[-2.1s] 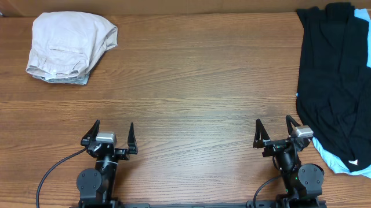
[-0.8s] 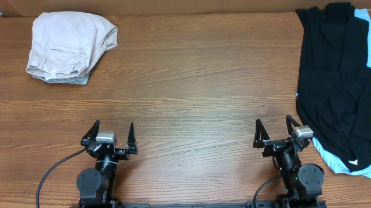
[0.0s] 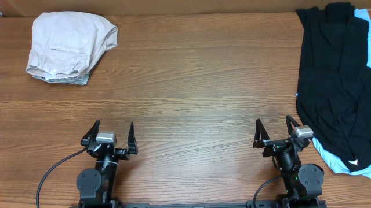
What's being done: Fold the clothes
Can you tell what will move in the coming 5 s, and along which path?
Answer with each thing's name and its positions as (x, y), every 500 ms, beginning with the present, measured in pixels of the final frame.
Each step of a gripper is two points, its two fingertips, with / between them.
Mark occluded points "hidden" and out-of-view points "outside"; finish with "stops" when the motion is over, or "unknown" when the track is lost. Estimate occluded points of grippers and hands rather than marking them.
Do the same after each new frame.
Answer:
robot's left gripper: (98, 122)/(130, 123) (98, 122)/(130, 123) (95, 123)/(127, 123) (98, 116)/(132, 120) (96, 89)/(132, 98) (101, 68)/(134, 76) (118, 71)/(144, 78) (121, 70)/(147, 77) (121, 69)/(147, 77) (121, 69)/(147, 77) (120, 66)/(147, 74)
robot's right gripper: (258, 121)/(286, 117) (258, 121)/(286, 117) (260, 120)/(289, 117) (264, 118)/(296, 112) (287, 103)/(327, 100) (270, 79)/(306, 76) (316, 73)/(342, 90) (353, 94)/outside (358, 102)/outside (355, 109)/(367, 119) (360, 115)/(361, 116)

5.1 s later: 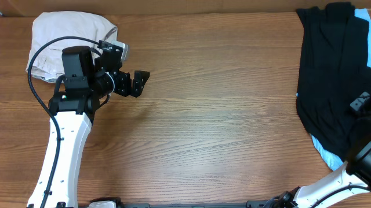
black t-shirt: (337, 114) (322, 100) (255, 96) (191, 115) (190, 114) (190, 114) (204, 107) (231, 87) (260, 94) (289, 104) (257, 106)
robot's left gripper: (120, 65)/(147, 73) (120, 63)/(146, 71) (90, 56)/(118, 57) (85, 61)/(113, 60) (123, 64)/(149, 69) (131, 74)/(155, 78) (131, 71)/(154, 75) (122, 40)/(149, 46) (117, 27)/(146, 34) (99, 6)/(136, 18) (90, 13)/(128, 23)
robot's right gripper: (361, 114)/(362, 115) (362, 74)/(363, 74) (244, 63)/(245, 63) (221, 79)/(233, 79) (229, 71)/(244, 74) (233, 88)/(246, 92) (245, 73)/(245, 73) (266, 21)/(266, 21) (311, 45)/(311, 45) (354, 52)/(354, 52) (259, 23)/(259, 23)

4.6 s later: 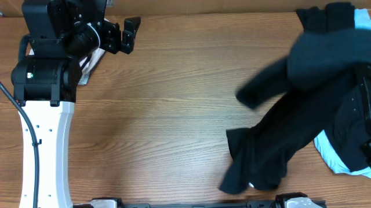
black t-shirt: (294, 104) (248, 107) (238, 108) (238, 109) (238, 109) (238, 109) (236, 108) (228, 101) (217, 91) (184, 67) (169, 81)
robot's left gripper: (98, 6)/(135, 18) (92, 20)/(129, 29) (149, 74)/(170, 84) (181, 103)/(195, 115) (198, 112)/(209, 128) (196, 116)/(206, 132) (198, 121)/(203, 129) (182, 85)/(182, 85) (175, 46)/(175, 47) (150, 8)/(150, 8) (136, 18)/(136, 18)
robot's right gripper: (357, 57)/(357, 57) (249, 24)/(249, 24) (239, 22)/(262, 25) (248, 27)/(273, 31) (250, 28)/(275, 33) (250, 29)/(276, 34) (250, 30)/(276, 34) (249, 38)/(277, 43) (241, 54)/(267, 60) (229, 51)/(254, 56) (206, 63)/(227, 66)

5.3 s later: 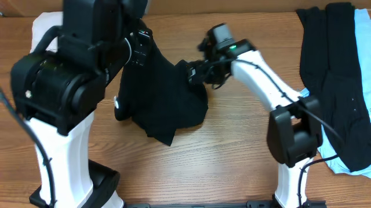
black t-shirt: (160, 90) (162, 106) (162, 107) (161, 106) (168, 98) (184, 89) (192, 92) (193, 92) (194, 92) (195, 95) (198, 103)
robot's left gripper: (133, 28)/(133, 28) (114, 61)/(114, 61) (102, 83)/(102, 83) (86, 82)/(86, 82) (90, 76)/(90, 76) (119, 71)/(119, 71) (135, 86)/(135, 86) (135, 85)/(136, 85) stops
robot's right gripper: (185, 81)/(204, 81) (178, 81)/(198, 82) (181, 65)/(201, 64) (186, 78)/(198, 75) (221, 69)/(221, 69) (267, 84)/(268, 85) (261, 108)/(262, 109) (260, 79)/(276, 85) (225, 68)/(249, 68) (234, 89)/(235, 89) (239, 119)/(242, 119)

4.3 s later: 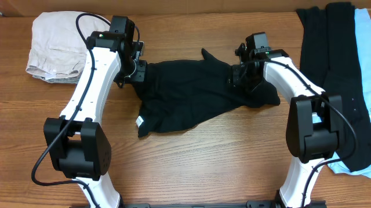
black t-shirt: (194, 92) (197, 100) (200, 107) (201, 110) (201, 110) (201, 106) (203, 85) (201, 86) (199, 100) (197, 89) (197, 72)
robot's left gripper: (136, 81)/(136, 81) (136, 80)/(136, 80) (132, 84)/(132, 84) (131, 85)/(132, 85) (131, 84)/(132, 84) (131, 81)/(131, 81) (111, 54)/(111, 54) (111, 44)/(112, 44) (126, 91)/(126, 91) outside outside
robot's right gripper: (227, 81)/(241, 81) (239, 109)/(239, 109) (231, 101)/(247, 105) (220, 61)/(238, 64) (215, 75)/(229, 75) (235, 74)/(235, 74) (284, 34)/(284, 34) (301, 53)/(301, 53) (285, 95)/(285, 95) (311, 12)/(311, 12) outside

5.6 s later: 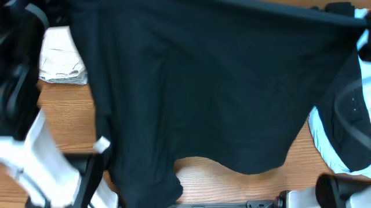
black t-shirt: (203, 84) (214, 25) (200, 25) (195, 44) (202, 65) (207, 80) stops
robot's left gripper: outside outside outside (111, 53)/(111, 53) (114, 100)/(120, 99) (117, 121)/(140, 122) (110, 94)/(140, 94) (96, 53)/(131, 51) (108, 83)/(128, 81) (123, 99)/(137, 98) (127, 110)/(134, 110)
robot's right gripper: (369, 10)/(370, 10) outside (313, 3)/(313, 3) (288, 57)/(288, 57) (287, 102)/(287, 102) (277, 131)/(289, 138) (280, 117)/(292, 125) (283, 120)/(301, 131) stops

